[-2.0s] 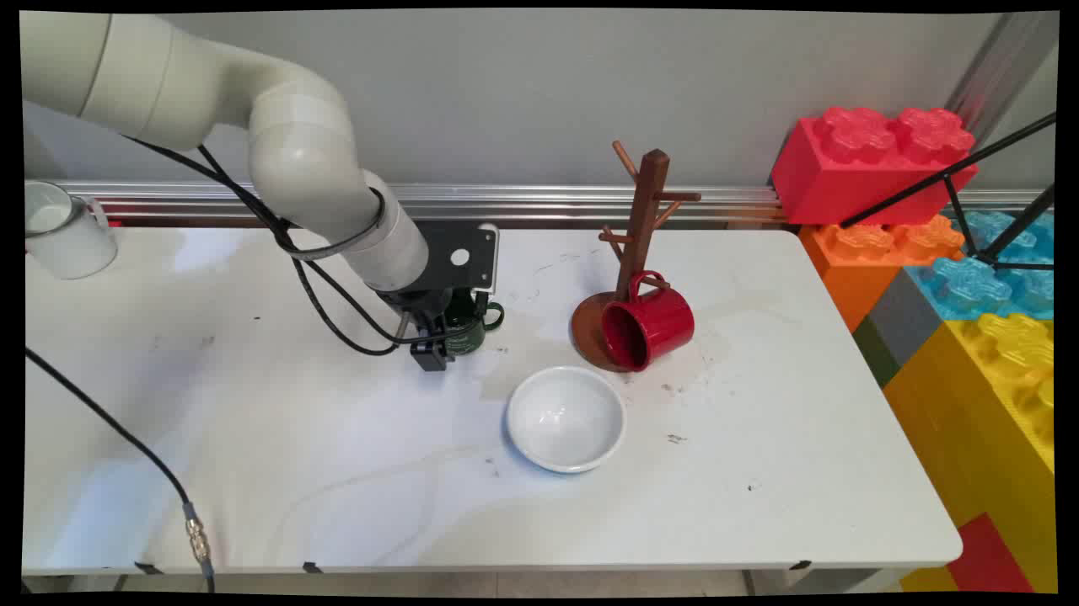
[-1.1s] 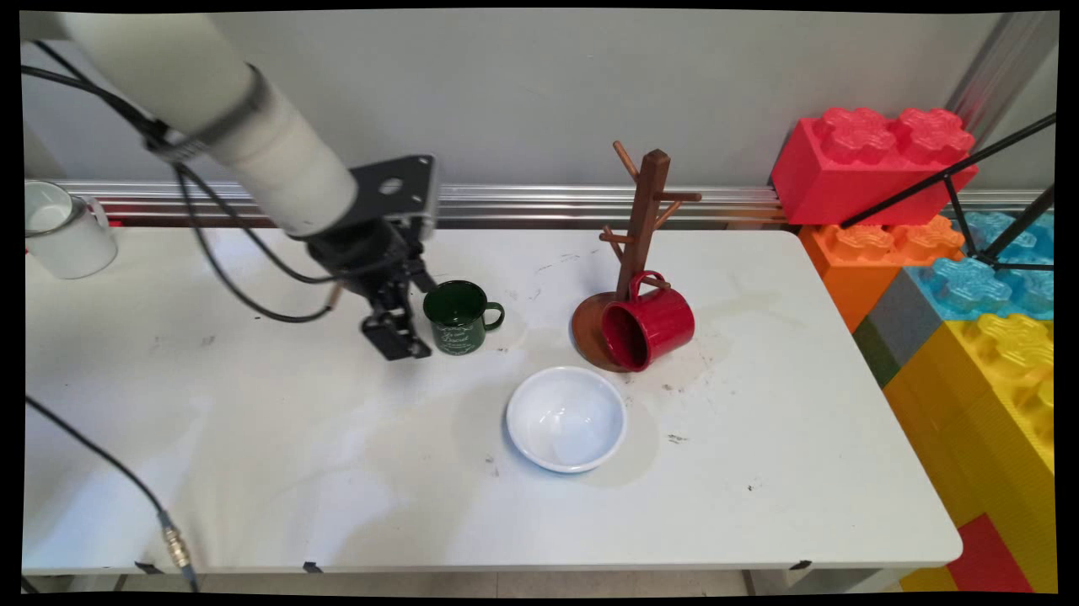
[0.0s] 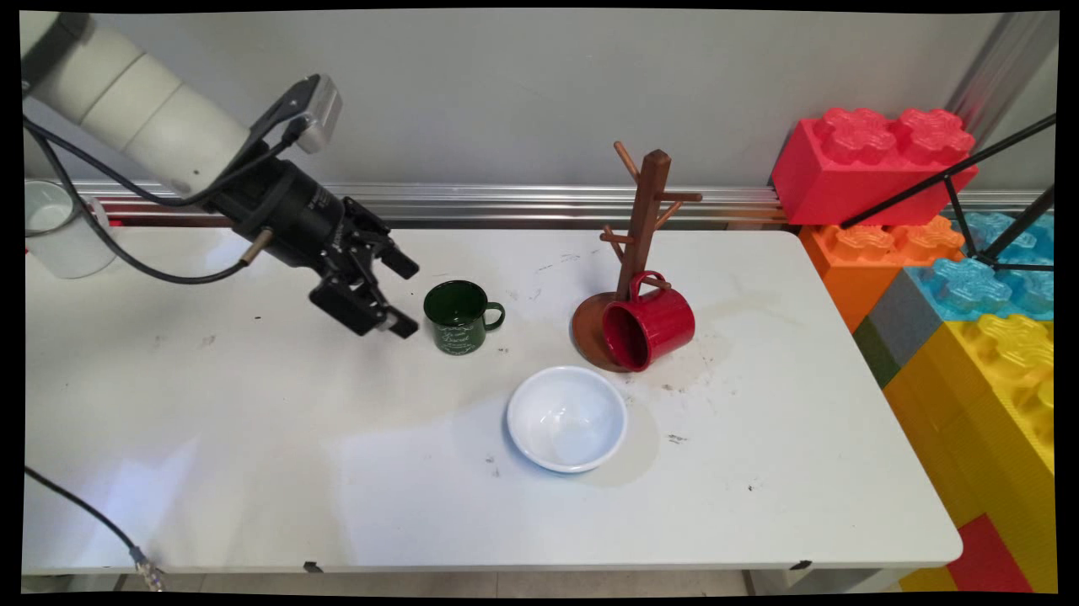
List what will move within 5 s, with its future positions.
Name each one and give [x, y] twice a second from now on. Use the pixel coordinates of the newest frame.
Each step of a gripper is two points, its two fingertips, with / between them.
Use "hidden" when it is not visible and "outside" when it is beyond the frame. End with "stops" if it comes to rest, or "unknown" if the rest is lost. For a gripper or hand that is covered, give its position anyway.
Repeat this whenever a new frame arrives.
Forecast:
robot gripper: [408, 328]/[411, 269] [466, 331]/[462, 280] [516, 330]/[492, 291] [541, 330]/[510, 297] [560, 334]/[523, 304] [578, 337]/[539, 310] [596, 339]/[555, 313] [614, 341]/[572, 316] [634, 343]/[590, 320] [653, 345]/[609, 325] [663, 341]/[622, 323]

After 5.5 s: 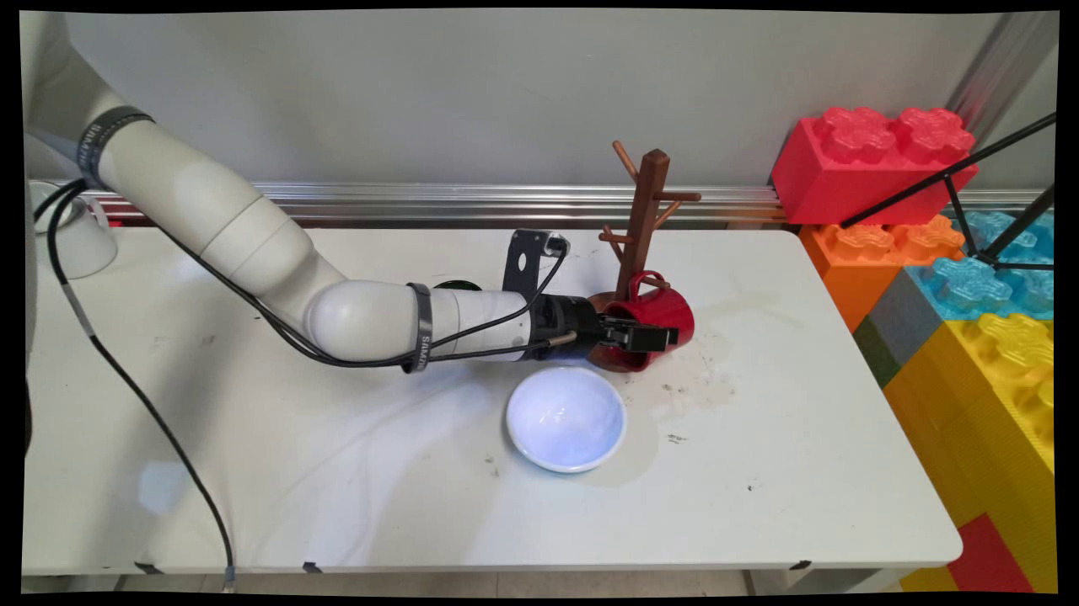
red mug: [649, 327] [648, 324] [644, 321] [642, 314] [648, 313] [663, 322] [683, 333] [698, 339] [715, 343] [723, 336] [720, 319]
robot gripper: [673, 337]/[634, 322] [662, 330]/[650, 326] [657, 326]/[649, 322] [657, 320]/[648, 316] [662, 320]/[652, 316] [674, 330]/[664, 325] [695, 340]/[683, 335] [710, 347]/[698, 342] [730, 353]/[717, 348] [739, 350]/[726, 345] [736, 340]/[722, 335]

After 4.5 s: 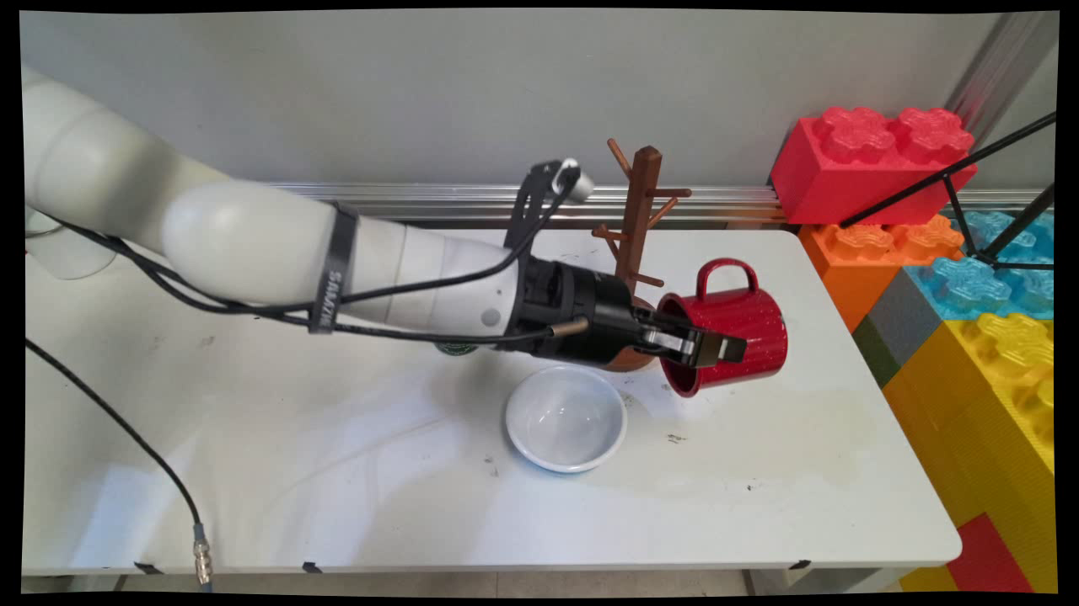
red mug: [723, 335] [720, 318] [706, 313] [687, 319] [654, 322] [600, 322] [543, 321] [480, 319] [433, 329] [400, 347] [410, 369]
robot gripper: [740, 350]/[727, 345] [735, 339]/[722, 334] [714, 341]/[704, 334] [684, 352]/[677, 343] [642, 355]/[638, 345] [582, 355]/[582, 344] [521, 354]/[523, 343] [458, 351]/[461, 341] [416, 360]/[419, 350] [392, 377]/[395, 365] [406, 401]/[408, 389]

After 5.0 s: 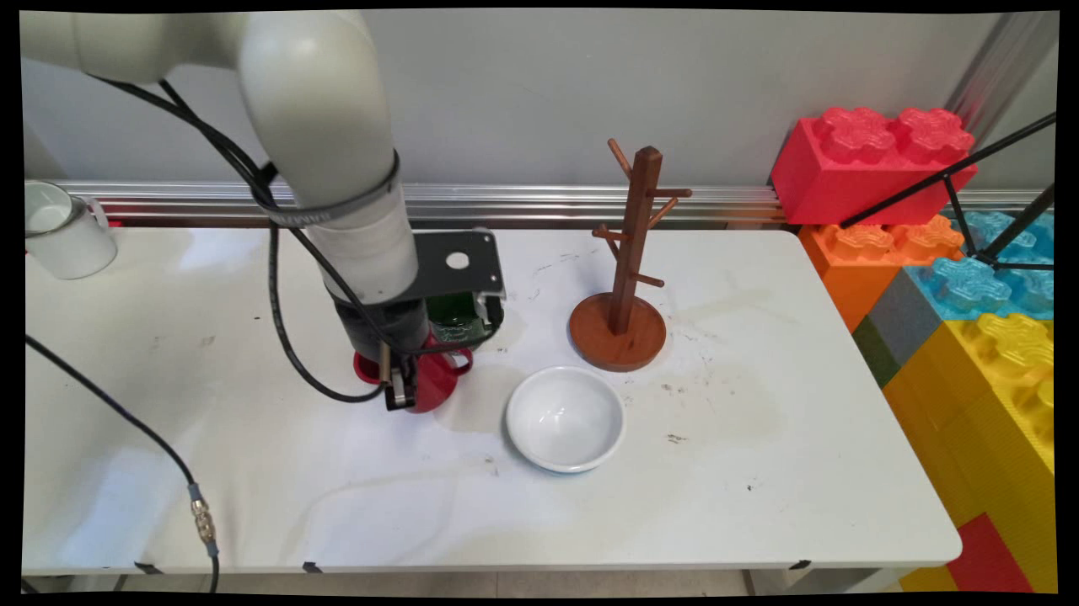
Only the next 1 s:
red mug: [410, 369] [422, 388] [429, 395]
robot gripper: [406, 401]/[408, 389] [425, 421]/[427, 409] [435, 430]/[436, 418]

